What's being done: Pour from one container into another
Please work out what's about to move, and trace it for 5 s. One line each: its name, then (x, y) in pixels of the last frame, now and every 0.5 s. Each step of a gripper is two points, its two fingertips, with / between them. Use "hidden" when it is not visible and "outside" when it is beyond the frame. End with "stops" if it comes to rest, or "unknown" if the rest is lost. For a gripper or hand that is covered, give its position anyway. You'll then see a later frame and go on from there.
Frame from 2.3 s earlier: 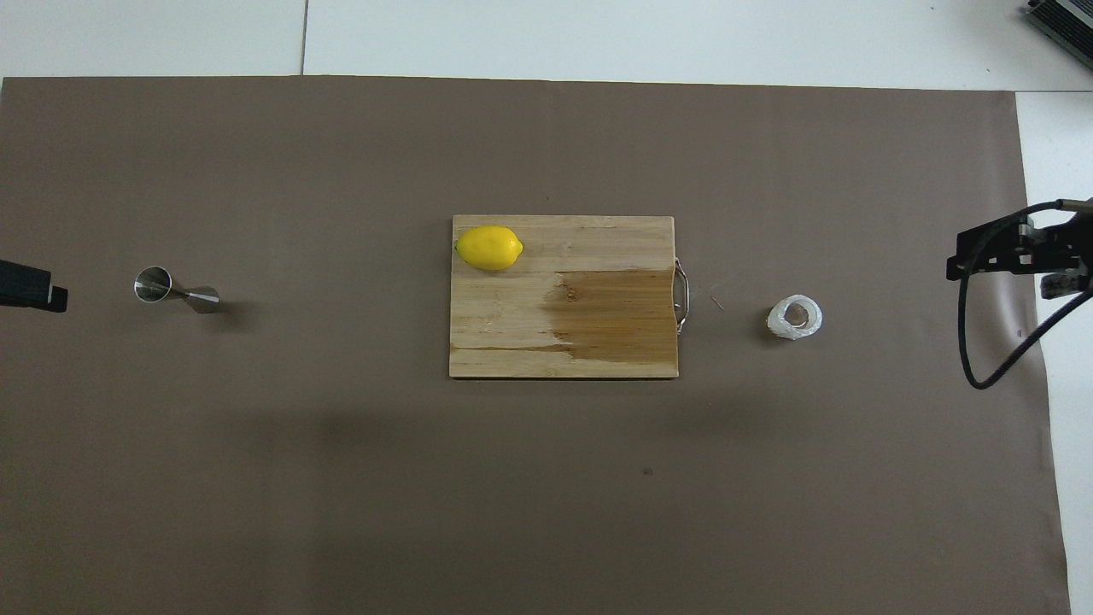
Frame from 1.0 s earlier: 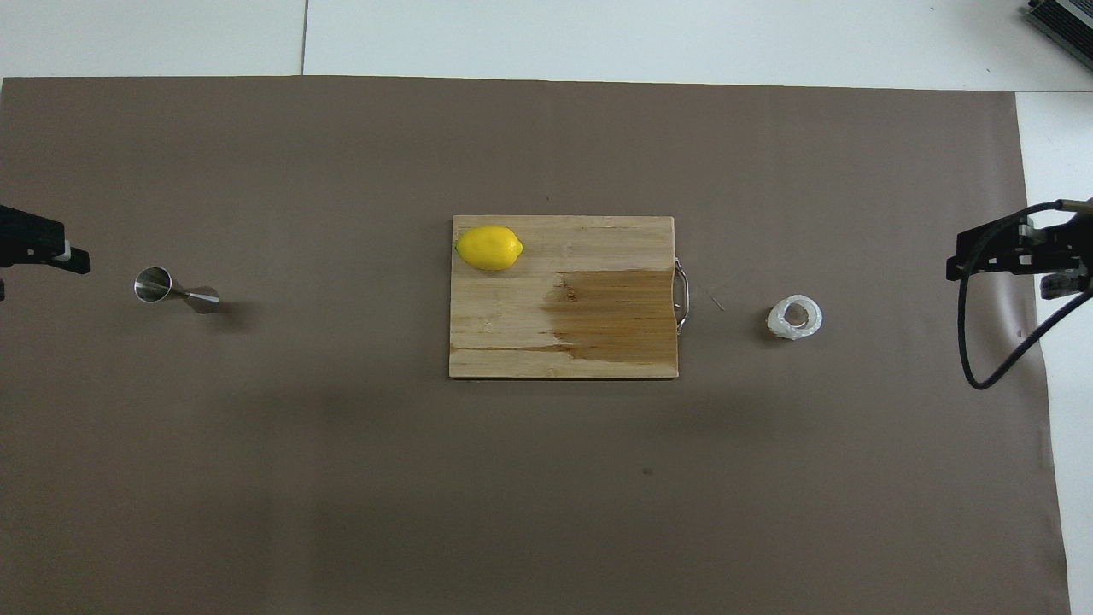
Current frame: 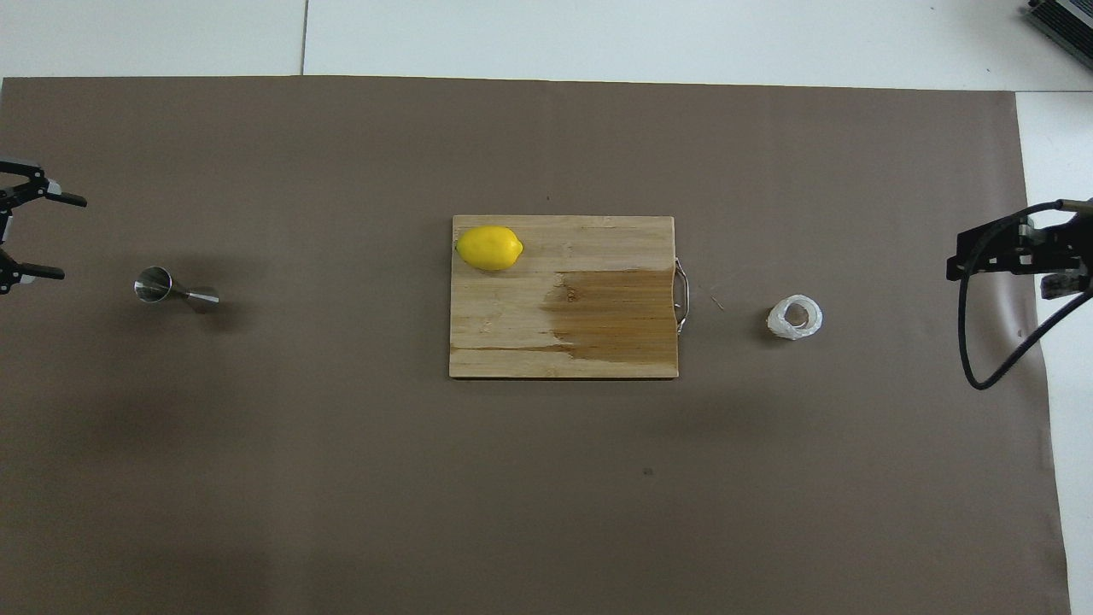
steel jigger: (174, 290) (174, 290) (174, 290) (174, 290) (174, 290) (174, 290) (174, 290) (174, 290) (173, 289) (178, 279) (210, 248)
robot's left gripper: (78, 204)/(57, 270) (104, 227)/(94, 293) (129, 256)/(126, 319) (135, 263)/(139, 324) (150, 264)/(159, 324) (170, 267)/(181, 326) (175, 266)/(189, 324) (182, 268)/(194, 313) (190, 282)/(194, 295) (193, 275)/(196, 288) (222, 246)/(225, 261)

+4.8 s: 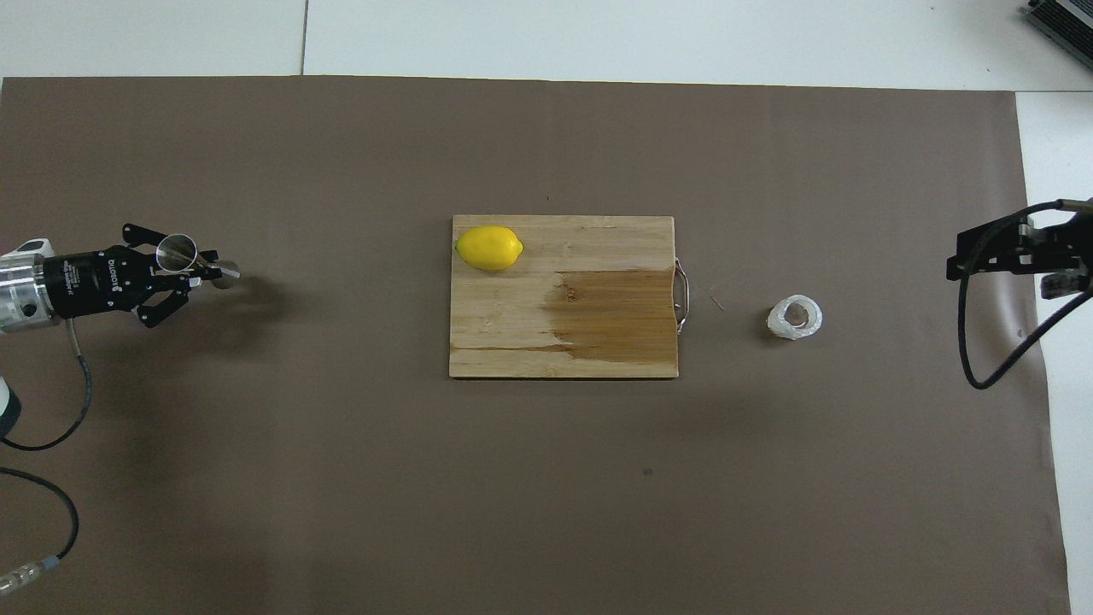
steel jigger: (195, 261) (235, 226) (348, 195) (458, 187) (535, 224) (569, 265) (572, 268) (579, 274) (584, 280) (587, 286) (583, 290)
robot's left gripper: (214, 255)/(218, 269) (258, 220)/(262, 235) (367, 181)/(373, 195) (466, 181)/(475, 194) (547, 217)/(556, 230) (571, 262)/(579, 275) (571, 262)/(579, 274) (579, 269)/(588, 281) (584, 274)/(592, 286) (584, 280)/(592, 292) (577, 274)/(595, 301)

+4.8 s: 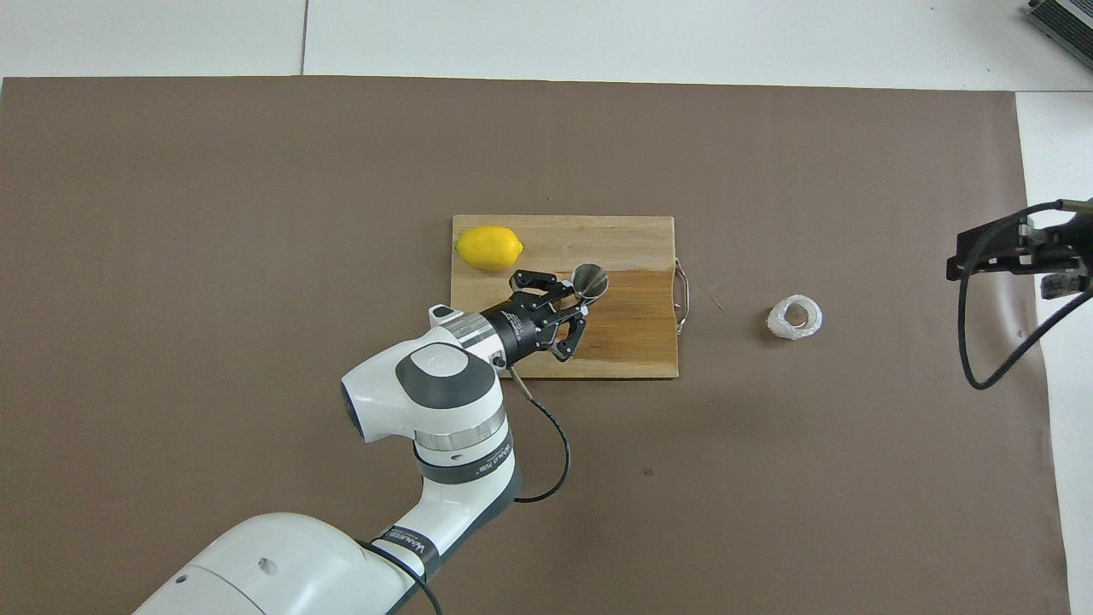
robot's left gripper: (583, 280)/(592, 293) (564, 265)/(597, 315) (553, 256)/(586, 309) (535, 268)/(566, 324) (536, 269)/(556, 331) (538, 264)/(547, 326) (497, 246)/(488, 308) (455, 261)/(418, 309) (393, 261)/(341, 297) (325, 247)/(255, 268) (240, 251)/(155, 260)
robot's right gripper: (1045, 286)/(955, 269) (1045, 286)/(955, 269) (1045, 286)/(955, 269) (1048, 286)/(958, 287) (1012, 265)/(956, 316) (939, 280)/(927, 345) (860, 286)/(857, 347) (807, 303)/(808, 361) (776, 299)/(777, 357) (775, 298)/(775, 353) (761, 302)/(760, 332)

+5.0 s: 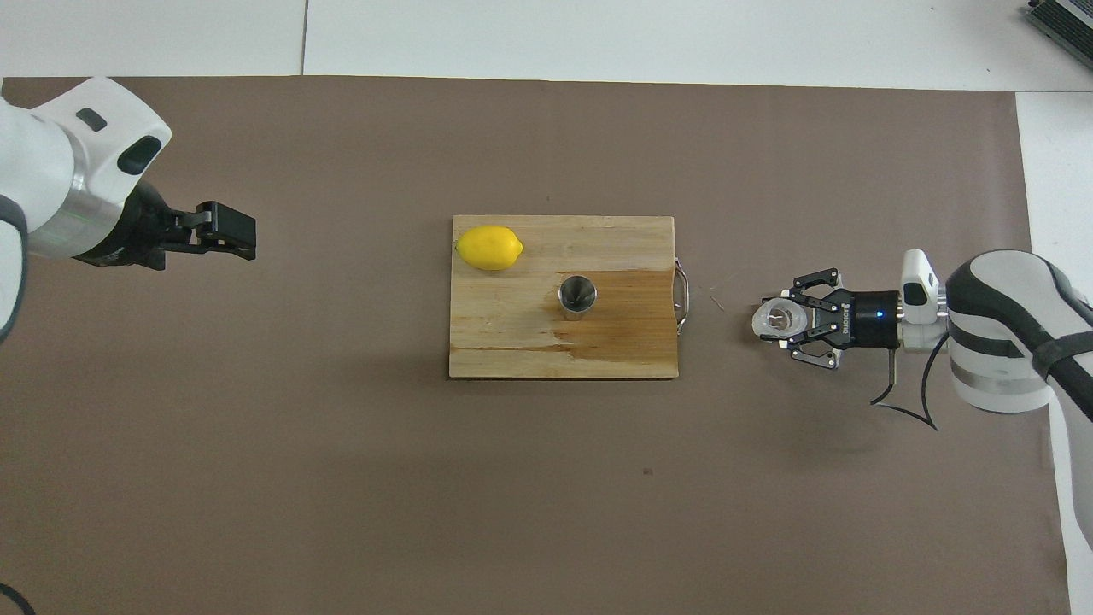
small clear cup: (779, 319) (742, 288) (706, 263) (674, 265) (642, 266) (618, 268) (609, 272) (604, 275) hidden hidden hidden
robot's left gripper: (246, 248)/(162, 259) (164, 281)/(73, 281) (146, 294)/(54, 292) (152, 312)/(60, 310) (161, 311)/(70, 312) (154, 295)/(62, 298) stops
robot's right gripper: (763, 303)/(762, 333) (734, 268)/(728, 298) (697, 247)/(686, 279) (665, 244)/(652, 277) (633, 248)/(622, 283) (617, 251)/(608, 287) (617, 250)/(609, 286) (616, 251)/(608, 287) (614, 254)/(606, 290) stops

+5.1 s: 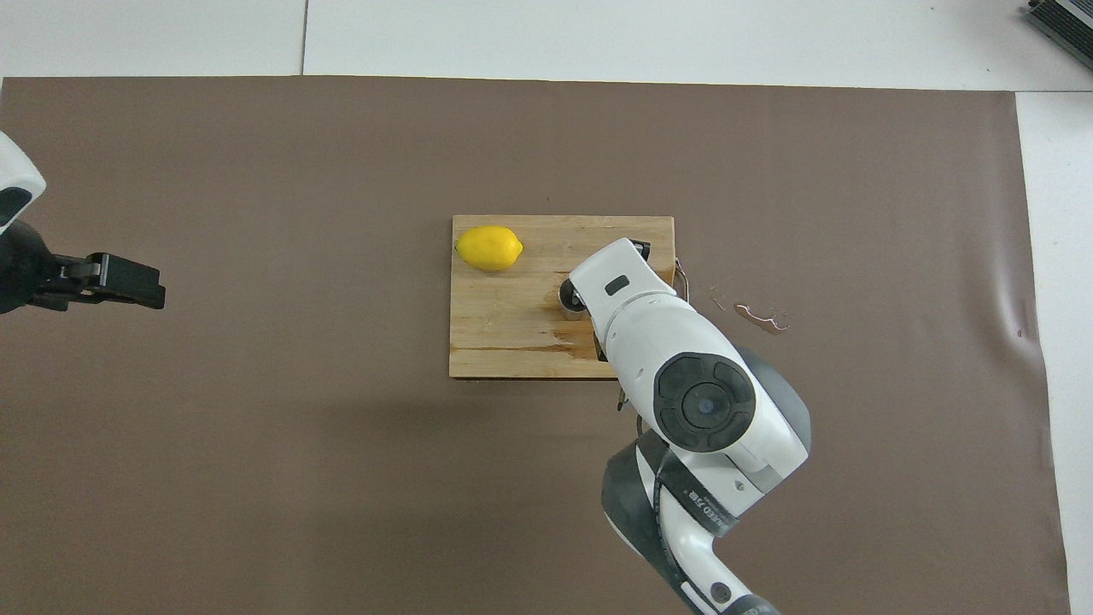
small clear cup: hidden hidden hidden hidden (614, 272) (674, 263) (734, 254) (774, 264) (805, 284) (807, 301) (801, 304)
robot's right gripper: (612, 263)/(604, 298) (614, 262)/(605, 297) (621, 256)/(611, 291) (622, 253)/(610, 289) (626, 250)/(613, 287) (670, 229)/(658, 266) (727, 230)/(716, 266) (765, 246)/(757, 280) (795, 264)/(788, 296) (791, 285)/(786, 316) (787, 283)/(780, 314)

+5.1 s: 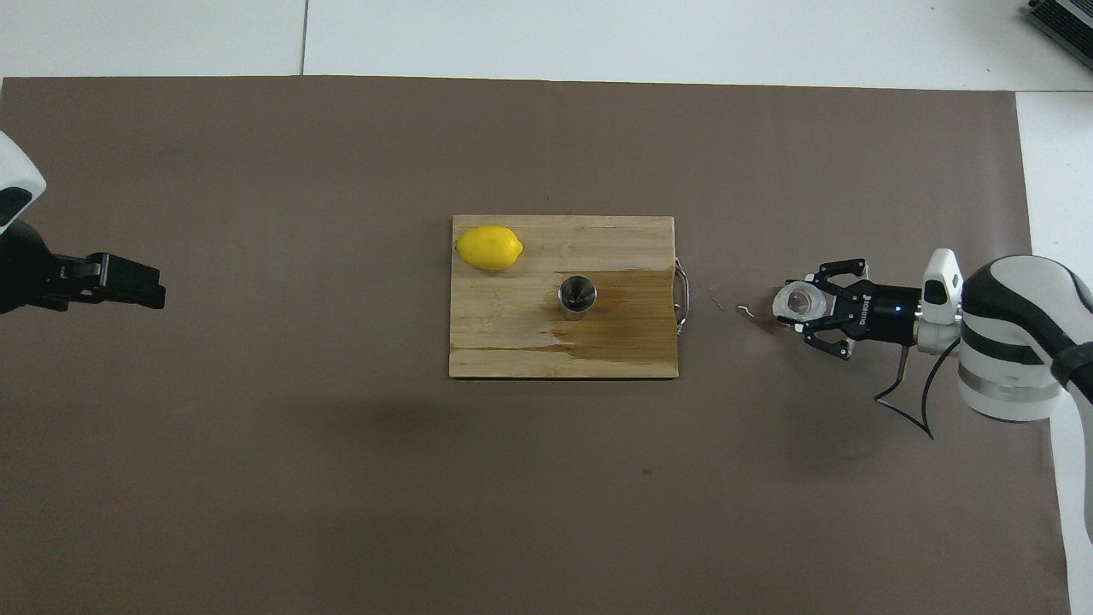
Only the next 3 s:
robot's right gripper: (786, 284)/(780, 315) (815, 261)/(803, 319) (868, 265)/(848, 322) (880, 294)/(844, 332) (886, 326)/(830, 342) (961, 324)/(884, 332) (1030, 304)/(938, 304)

